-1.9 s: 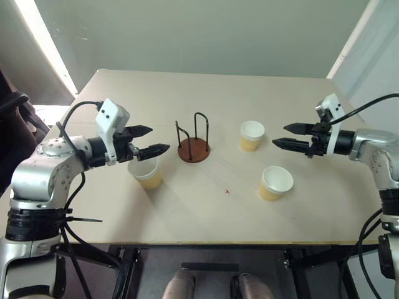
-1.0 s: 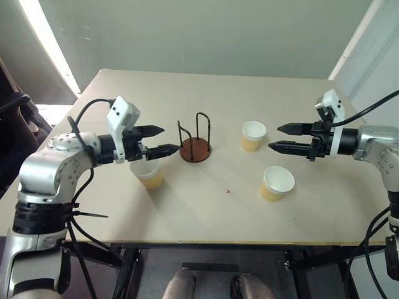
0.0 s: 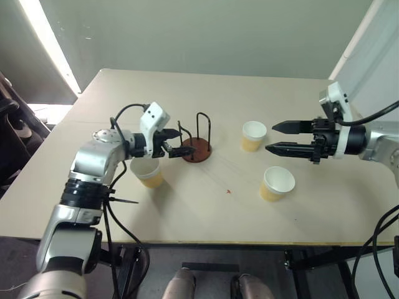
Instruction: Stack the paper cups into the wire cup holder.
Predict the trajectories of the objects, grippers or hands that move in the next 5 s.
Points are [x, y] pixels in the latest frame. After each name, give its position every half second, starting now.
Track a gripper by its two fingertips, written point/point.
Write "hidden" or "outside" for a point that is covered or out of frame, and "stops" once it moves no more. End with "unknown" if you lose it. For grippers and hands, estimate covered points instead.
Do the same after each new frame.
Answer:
wire cup holder with wooden base: [194, 141] [195, 141] [199, 148] [213, 167] [218, 175] [218, 178] [218, 180] [216, 180] [214, 180] stops
yellow and white paper cup: [147, 172] [147, 172] [147, 172] [149, 171] [149, 172] [149, 173] [148, 174] [145, 174] [142, 175] [140, 176] [138, 177]
left gripper: [182, 133]/[196, 149] [195, 138]/[206, 152] [206, 148]/[207, 151] [218, 167]/[219, 171] [221, 175]/[222, 185] [218, 178]/[218, 197] [211, 178]/[209, 204] [191, 146]/[192, 175] [175, 129]/[178, 158] [167, 127]/[172, 155] [160, 125]/[168, 153]
right gripper: [271, 128]/[265, 147] [273, 126]/[267, 146] [279, 126]/[271, 146] [294, 134]/[286, 155] [300, 136]/[292, 159] [296, 135]/[289, 159] [292, 132]/[285, 157] [271, 112]/[264, 137] [259, 112]/[253, 136] [251, 121]/[248, 145] [244, 130]/[244, 147]

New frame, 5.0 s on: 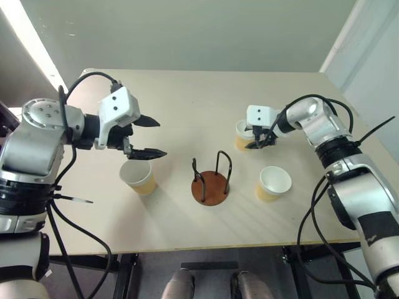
wire cup holder with wooden base: [211, 180] [211, 180] [208, 181] [208, 179] [208, 179] [208, 179] [207, 179] [205, 179] stops
yellow and white paper cup: [246, 135] [244, 133] [235, 112] [210, 128] [214, 150] [208, 168] [207, 175] [206, 176] [204, 176] stops
yellow and white paper cup: [138, 177] [138, 177] [135, 178] [135, 177] [135, 177] [135, 177] [134, 177] [133, 176] [132, 177] [131, 177] [134, 165]
yellow and white paper cup: [273, 183] [273, 183] [271, 183] [269, 182] [269, 182] [269, 182] [268, 181] [267, 181] stops
left gripper: [160, 125]/[168, 153] [160, 126]/[167, 154] [161, 128]/[167, 156] [165, 131]/[170, 160] [164, 132]/[168, 161] [161, 134]/[165, 163] [147, 145]/[149, 177] [135, 155]/[134, 187] [133, 166]/[130, 198] [133, 175]/[129, 203] [137, 172]/[136, 184]
right gripper: [244, 130]/[244, 147] [244, 134]/[243, 138] [241, 115]/[238, 122] [214, 133]/[213, 140] [218, 151]/[218, 158] [214, 153]/[218, 165] [215, 137]/[221, 162] [220, 134]/[228, 162] [224, 134]/[233, 162] [223, 132]/[233, 160] [224, 131]/[233, 158]

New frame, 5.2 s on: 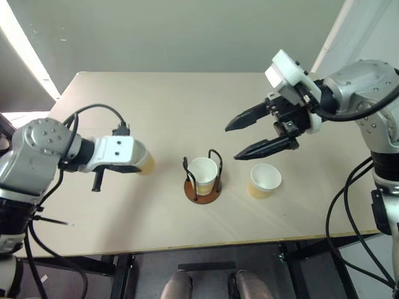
yellow and white paper cup: [137, 157] [174, 122] [202, 132] [205, 140] [204, 147] [206, 157] [208, 166] [206, 173] [205, 173] stops
yellow and white paper cup: [264, 181] [266, 181] [269, 181] [270, 181] [271, 181] [272, 181] [272, 181] [271, 181] [270, 180] [269, 179] [263, 166]
left gripper: [140, 168]/[142, 171] [175, 133]/[178, 138] [198, 140]/[201, 148] [200, 147]/[203, 155] [199, 153]/[201, 162] [205, 154]/[201, 168] [217, 146]/[199, 174] [206, 120]/[196, 151] [190, 115]/[184, 148] [172, 123]/[168, 155] [161, 127]/[157, 159]
right gripper: [225, 130]/[234, 158] [240, 129]/[246, 157] [249, 128]/[253, 156] [255, 127]/[257, 156] [257, 127]/[258, 156] [259, 127]/[259, 156] [261, 128]/[261, 156] [267, 152]/[267, 177] [265, 170]/[268, 194] [267, 177]/[269, 195] [264, 172]/[261, 179]

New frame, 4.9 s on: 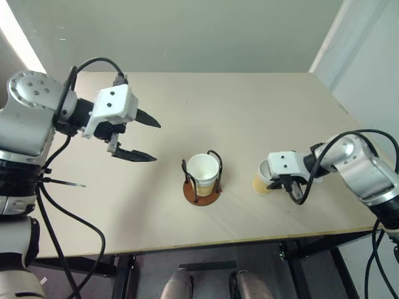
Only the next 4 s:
yellow and white paper cup: [269, 176] [240, 125] [214, 134] [206, 147] [202, 157] [197, 166] stops
left gripper: [161, 127]/[157, 159] [160, 127]/[157, 158] [164, 125]/[161, 156] [166, 125]/[163, 156] [168, 125]/[164, 156] [161, 123]/[162, 152] [148, 121]/[156, 146] [135, 126]/[154, 142] [120, 121]/[144, 132]
right gripper: [269, 183]/[266, 188] [246, 131]/[242, 141] [221, 140]/[217, 151] [210, 152]/[210, 165] [203, 160]/[207, 179] [217, 135]/[217, 155] [257, 97]/[239, 109] [296, 115]/[276, 119] [304, 125]/[283, 128]

